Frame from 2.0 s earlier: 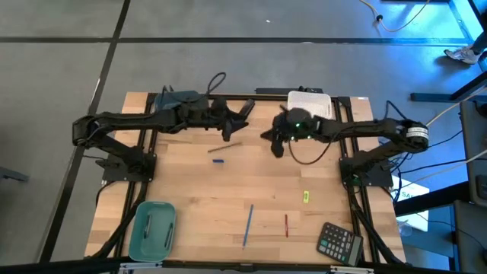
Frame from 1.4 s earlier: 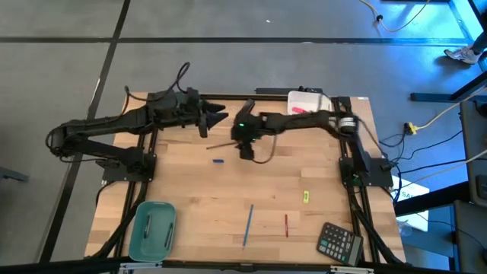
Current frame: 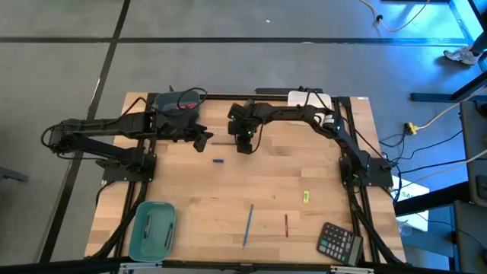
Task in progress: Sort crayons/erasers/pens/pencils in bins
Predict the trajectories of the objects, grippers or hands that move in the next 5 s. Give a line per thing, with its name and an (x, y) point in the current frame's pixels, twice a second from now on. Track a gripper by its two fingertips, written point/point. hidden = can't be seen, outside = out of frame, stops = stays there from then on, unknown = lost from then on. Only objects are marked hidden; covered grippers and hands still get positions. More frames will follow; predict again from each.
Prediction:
gray pencil: (228, 144) (232, 145) (232, 145) (232, 145) (232, 145) (232, 145) (237, 141) (242, 136) (248, 131) stops
robot's left gripper: (208, 129)/(213, 134) (203, 133)/(209, 138) (203, 130)/(209, 136) (211, 119)/(216, 126) (211, 120)/(216, 127) (208, 122)/(213, 129) (207, 122)/(213, 129) (200, 132)/(206, 138) (204, 134)/(209, 140) (210, 126)/(216, 131) (208, 132)/(213, 138)
robot's right gripper: (239, 144)/(239, 144) (241, 142)/(241, 142) (251, 140)/(251, 140) (251, 143)/(251, 140) (246, 147)/(246, 142) (245, 147)/(245, 145) (244, 148)/(244, 146) (251, 128)/(251, 128) (264, 132)/(264, 131) (256, 131)/(257, 125) (258, 132)/(258, 130)

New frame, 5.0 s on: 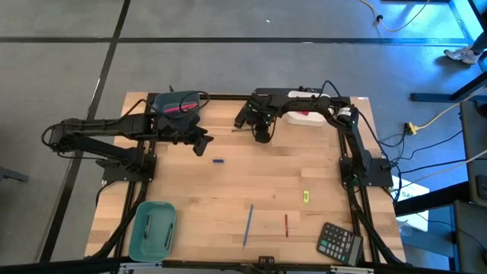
gray pencil: (248, 131) (251, 132) (249, 132) (247, 129) (247, 129) (247, 129) (247, 129) (248, 130) (247, 122) (241, 115) (233, 112)
robot's left gripper: (208, 132)/(213, 138) (207, 132)/(213, 138) (200, 144)/(205, 150) (209, 139)/(214, 146) (210, 141)/(214, 147) (209, 141)/(214, 147) (209, 141)/(214, 147) (209, 141)/(214, 147) (209, 141)/(214, 147) (218, 127)/(222, 134) (223, 106)/(227, 114)
robot's right gripper: (258, 132)/(258, 130) (262, 136)/(262, 135) (258, 129)/(258, 128) (256, 121)/(256, 118) (261, 129)/(261, 123) (263, 130)/(263, 126) (264, 131)/(264, 129) (264, 131)/(264, 129) (264, 129)/(265, 128) (258, 116)/(258, 114) (243, 121)/(243, 119)

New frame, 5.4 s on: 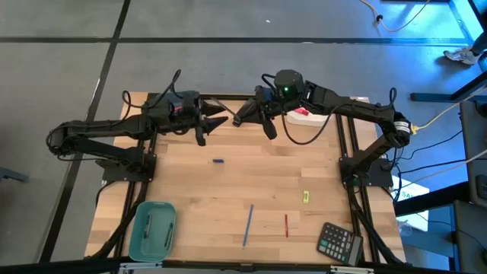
gray pencil: (226, 109) (225, 109) (224, 108) (196, 111) hidden (181, 112) (181, 113) (180, 114) (180, 114) hidden hidden
robot's left gripper: (226, 109)/(228, 117) (230, 107)/(231, 115) (231, 107)/(232, 111) (217, 105)/(217, 105) (191, 104)/(191, 104) (185, 105)/(185, 105) (180, 102)/(181, 103) (177, 103)/(178, 106) (175, 107)/(178, 111) (194, 105)/(196, 109) (211, 119)/(211, 125)
robot's right gripper: (240, 121)/(240, 119) (240, 121)/(240, 120) (240, 121)/(240, 120) (243, 111)/(244, 105) (245, 109)/(246, 102) (247, 112)/(249, 106) (248, 114)/(250, 108) (250, 118)/(252, 111) (244, 132)/(244, 126) (232, 156)/(230, 149) (245, 200)/(240, 194)

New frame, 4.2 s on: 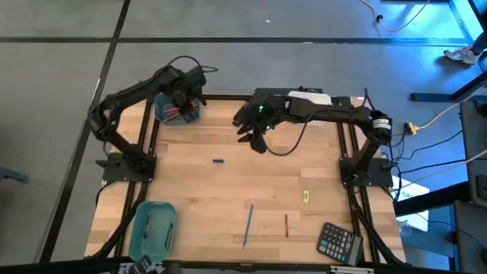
blue pencil: (248, 225) (248, 225) (248, 225) (248, 225) (242, 225) (238, 208) (223, 193) (213, 192) stops
robot's left gripper: (181, 107)/(184, 111) (201, 109)/(203, 114) (215, 122)/(216, 128) (221, 126)/(223, 131) (221, 140)/(223, 145) (215, 141)/(217, 146) (201, 136)/(201, 143) (200, 129)/(201, 136) (199, 118)/(200, 125) stops
robot's right gripper: (238, 142)/(237, 135) (234, 173)/(231, 166) (254, 208)/(248, 203) (253, 215)/(247, 211) (251, 212)/(250, 212) (248, 202)/(248, 202) (232, 173)/(232, 172) (231, 166)/(230, 165) (224, 183)/(222, 176) (220, 195)/(217, 190) (229, 189)/(228, 187)

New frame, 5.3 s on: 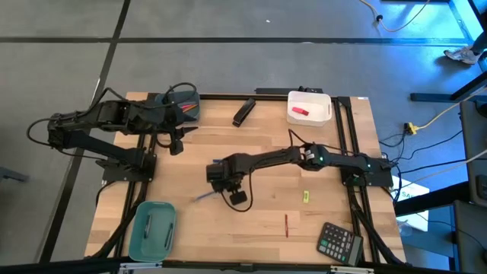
blue pencil: (214, 192) (216, 160) (212, 130) (213, 129) (220, 134) (228, 140) (233, 141) (236, 135) (237, 132) stops
robot's left gripper: (196, 120)/(197, 127) (186, 120)/(188, 126) (160, 109)/(160, 115) (155, 113)/(157, 118) (180, 108)/(182, 116) (185, 102)/(188, 111) (189, 106)/(193, 114) (193, 105)/(197, 112) (204, 101)/(209, 108) (206, 107)/(211, 112) (205, 107)/(209, 113)
robot's right gripper: (232, 187)/(232, 186) (232, 162)/(231, 162) (229, 127)/(229, 126) (199, 125)/(199, 124) (191, 117)/(191, 116) (195, 119)/(194, 118) (224, 130)/(224, 127) (252, 134)/(253, 130) (259, 138)/(261, 134) (248, 136)/(249, 132) (252, 135)/(253, 133)

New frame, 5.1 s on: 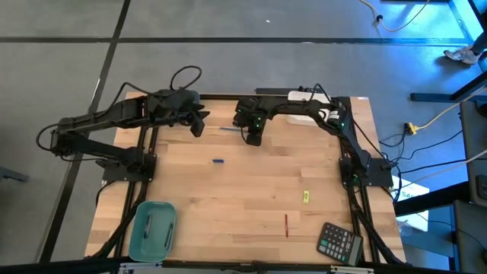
blue pencil: (237, 130) (242, 134) (248, 135) (250, 126) (250, 126) (250, 126) (250, 126) (250, 126) (250, 126) (244, 123) (242, 127)
robot's left gripper: (204, 107)/(209, 112) (204, 109)/(209, 115) (202, 115)/(206, 120) (200, 114)/(204, 120) (198, 111)/(203, 116) (198, 111)/(203, 116) (198, 111)/(203, 116) (198, 111)/(203, 116) (198, 111)/(203, 116) (198, 111)/(203, 116) (194, 108)/(199, 113)
robot's right gripper: (252, 134)/(253, 133) (260, 139)/(260, 138) (264, 140)/(264, 140) (264, 129)/(264, 127) (263, 128)/(262, 125) (266, 127)/(265, 126) (266, 128)/(266, 128) (266, 129)/(266, 127) (266, 128)/(266, 127) (259, 124)/(259, 123) (253, 118)/(253, 118)

